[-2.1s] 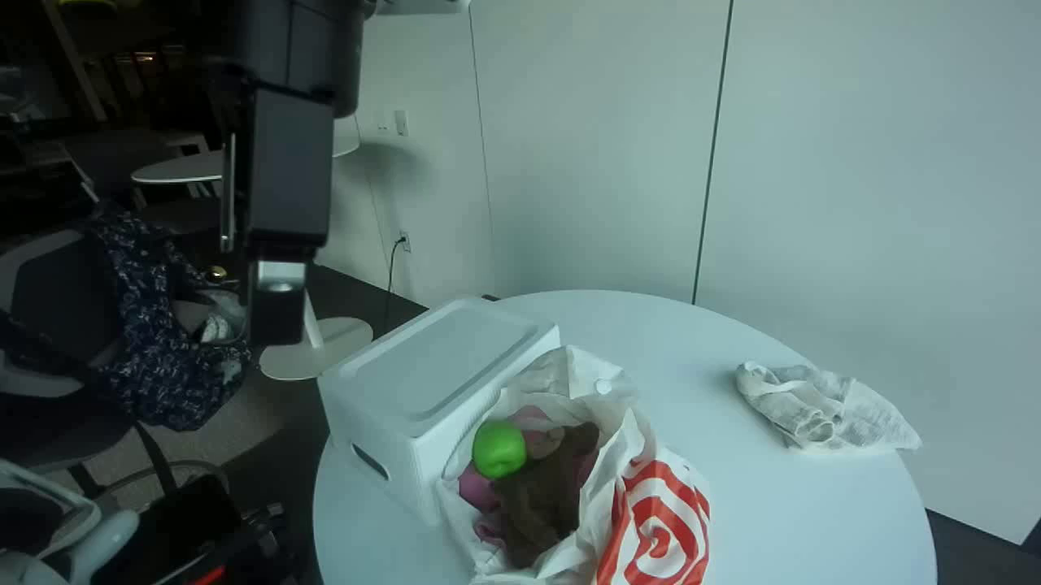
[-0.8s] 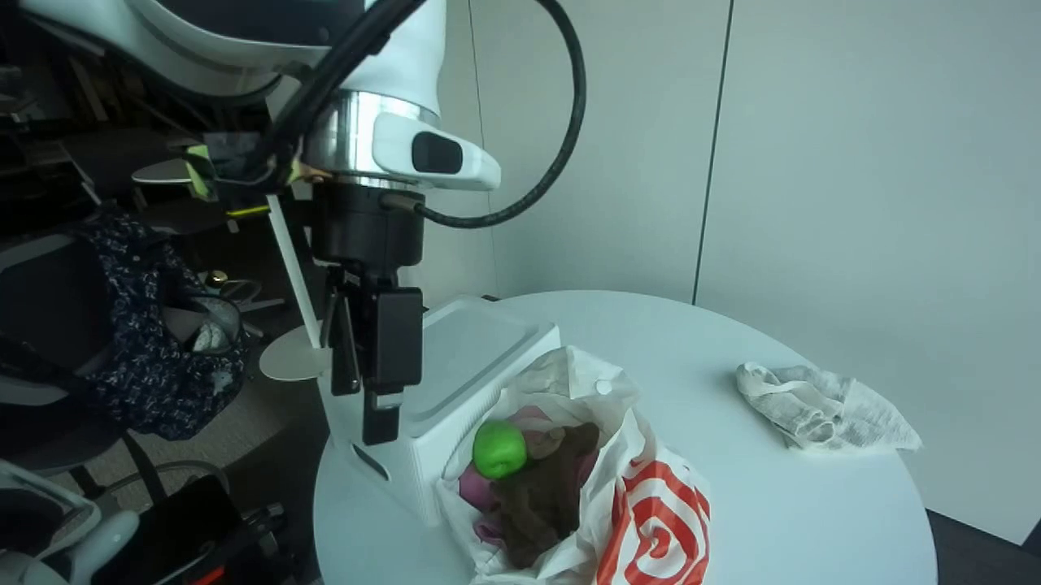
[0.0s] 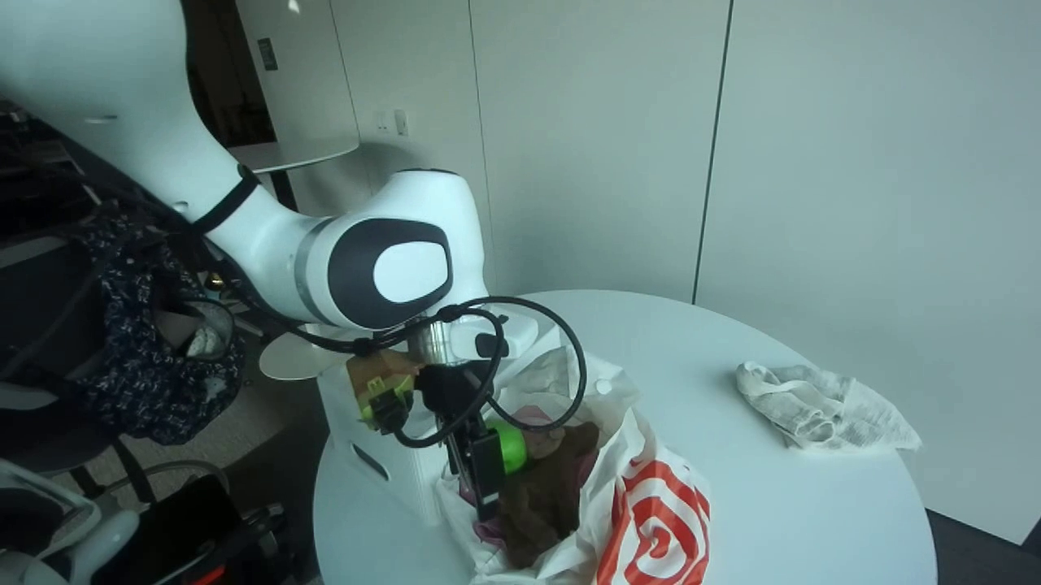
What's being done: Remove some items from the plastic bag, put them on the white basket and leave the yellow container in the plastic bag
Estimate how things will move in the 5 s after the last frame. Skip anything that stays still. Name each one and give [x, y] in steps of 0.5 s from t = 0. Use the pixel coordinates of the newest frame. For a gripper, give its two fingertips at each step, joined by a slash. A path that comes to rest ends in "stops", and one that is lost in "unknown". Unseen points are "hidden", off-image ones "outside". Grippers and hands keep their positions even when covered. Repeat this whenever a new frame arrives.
brown plush toy: [542, 492] [542, 492] [542, 494] [555, 506] [567, 516] [566, 525] [506, 508] [427, 396] [403, 329] [424, 323] [457, 329]
green apple: [499, 449] [499, 449] [498, 453] [497, 470] [499, 485] [507, 493] [499, 499] [488, 502] stops
pink cloth: [525, 476] [525, 476] [528, 479] [545, 496] [558, 510] stops
white and red plastic bag: [576, 479] [576, 479] [576, 480] [586, 489] [597, 497] [600, 497] [595, 493] stops
gripper: [489, 516]/[461, 474] [514, 532]/[486, 490] [547, 516]/[515, 481] [567, 539]/[542, 514] [563, 543]/[558, 537] [559, 549]/[553, 542] [483, 543]/[478, 537] [415, 379]/[407, 376] [383, 315]/[377, 315] [426, 317]/[419, 318] [467, 304]/[457, 306]

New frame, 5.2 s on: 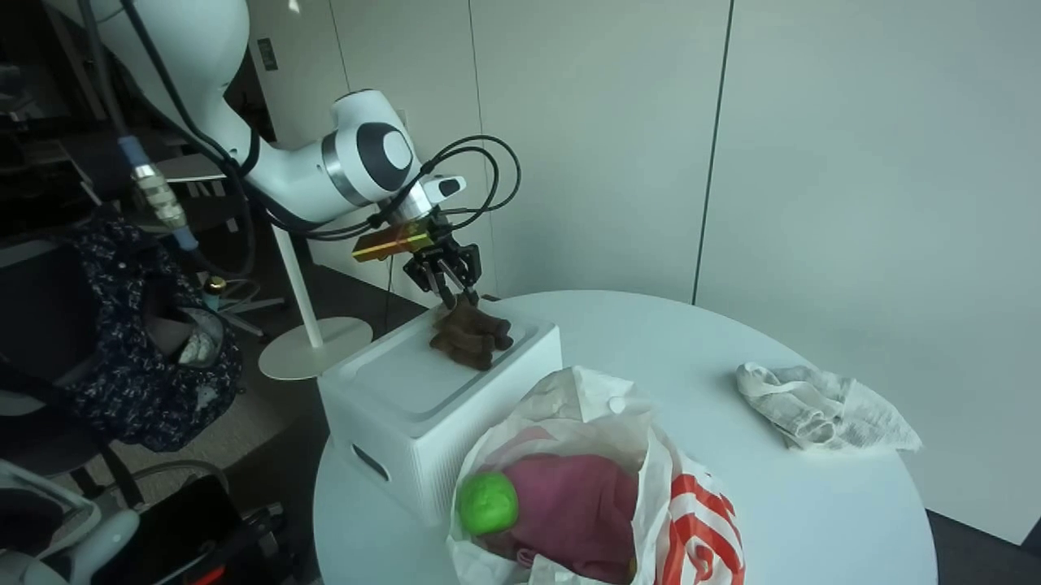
green apple: [486, 502] [486, 502] [486, 502] [486, 502] [486, 502] [488, 503] [490, 504] [492, 505] [492, 503] [479, 463] [437, 364]
gripper: [477, 302]/[456, 306] [502, 323]/[460, 323] [518, 428]/[474, 409] [487, 510]/[448, 475] [500, 534]/[460, 501] [511, 543]/[469, 512] [505, 509]/[466, 481] [511, 513]/[473, 484] [514, 517]/[480, 491] [512, 488]/[476, 469] [461, 356]/[423, 350]

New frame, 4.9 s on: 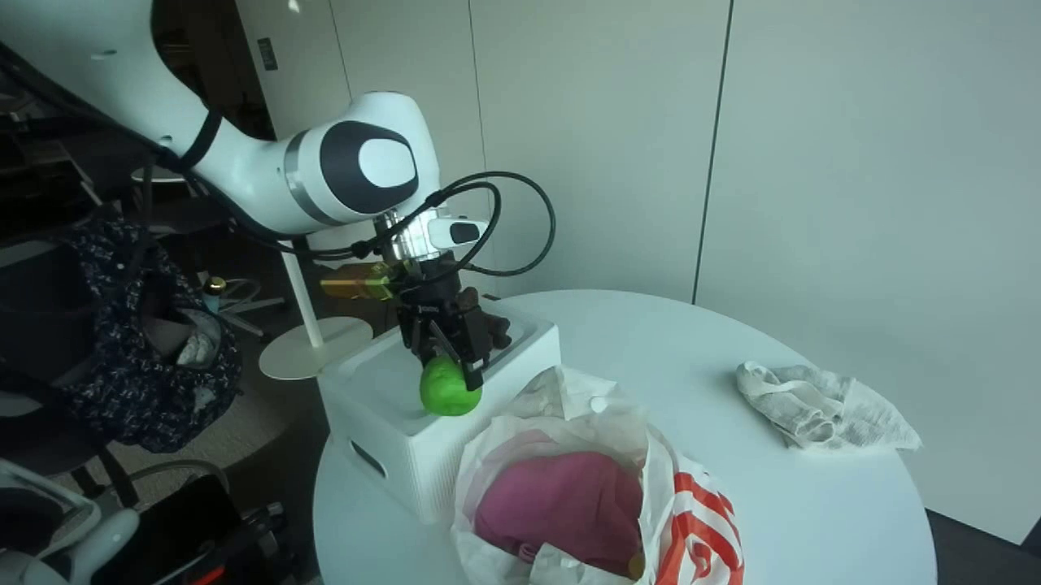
green apple: [451, 385] [411, 339] [406, 354] [413, 357] [413, 355] [414, 358] [414, 371] [412, 380] [412, 380] hidden [412, 380]
gripper: [478, 391]/[440, 382] [433, 333]/[395, 330] [428, 355]/[390, 353] [438, 355]/[397, 356] [436, 352]/[395, 351] [459, 310]/[419, 311] [539, 307]/[500, 309] [574, 388]/[539, 380] [583, 477]/[552, 455] [594, 518]/[566, 487] [620, 567]/[601, 535]

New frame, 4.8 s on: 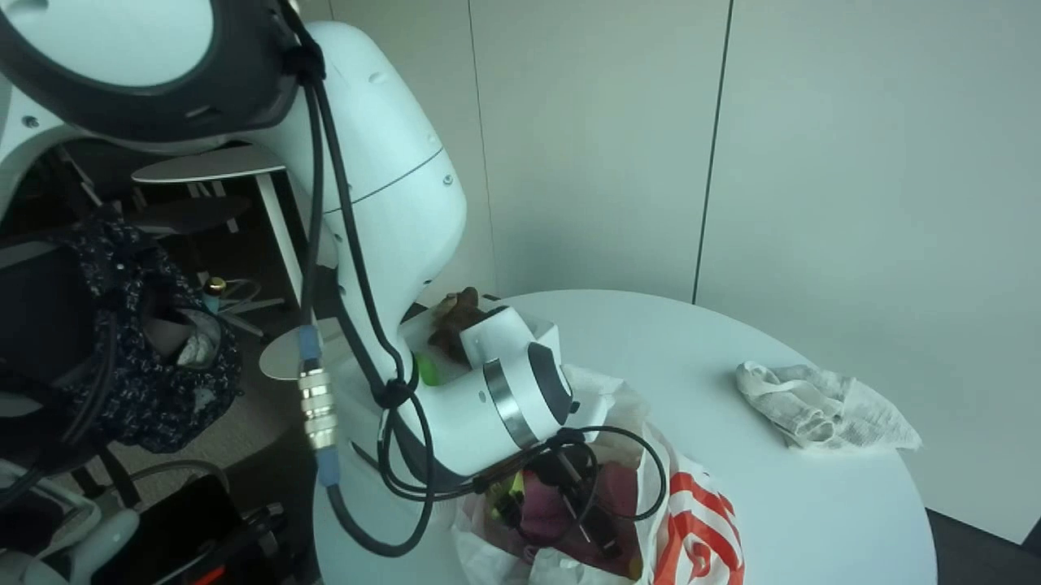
pink cloth: [563, 512] [577, 519] [564, 476] [499, 432] [464, 397] [434, 330] [396, 285] [383, 313] [390, 330] stops
white and red plastic bag: [595, 492] [605, 498] [597, 484] [585, 475] stops
gripper: [612, 556]/[586, 519] [620, 561]/[609, 542] [624, 486]/[621, 482] [554, 428]/[552, 427] [506, 425]/[503, 424] [492, 343]/[488, 343] [430, 276]/[426, 276] [413, 308]/[408, 308] [420, 325]/[410, 325] [445, 304]/[411, 306] [509, 271]/[469, 275]

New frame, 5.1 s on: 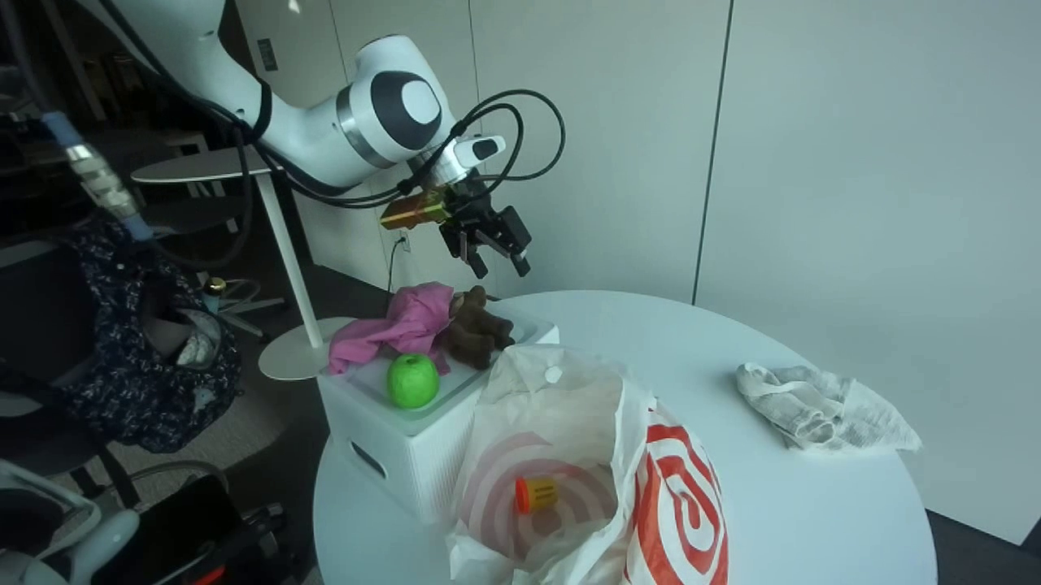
white and red plastic bag: [587, 476] [587, 476] [587, 476] [588, 477] [591, 484] [597, 499] [600, 505] stops
gripper: [527, 272]/[488, 276] [550, 336]/[517, 338] [529, 432]/[503, 423] [560, 509]/[540, 480] [647, 557]/[624, 522] [663, 563]/[649, 522] [673, 567]/[668, 520] [668, 536]/[670, 489] [665, 540]/[667, 492] [661, 559]/[664, 510] [670, 557]/[670, 508]

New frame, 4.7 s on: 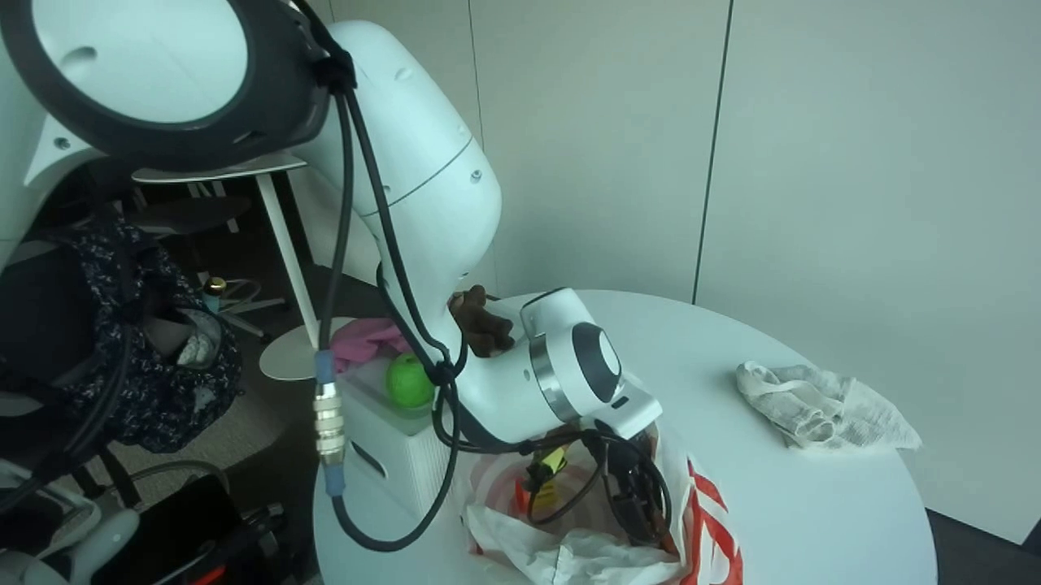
orange fruit: [654, 528] [661, 528] [665, 528] [649, 512] [588, 463] [518, 373] [472, 387] [451, 428] [442, 412] [417, 337] [418, 322]
white and red plastic bag: [600, 507] [605, 511] [608, 515] [605, 509] [600, 498] [572, 464] [556, 450] [554, 447] stops
gripper: [664, 561]/[666, 512] [675, 557]/[674, 507] [689, 567]/[687, 520] [679, 545]/[675, 506] [608, 480]/[597, 454] [547, 391]/[525, 374] [478, 354]/[453, 347] [480, 480]/[457, 476] [472, 401]/[450, 409] [437, 319]/[411, 324] [442, 325]/[418, 320]

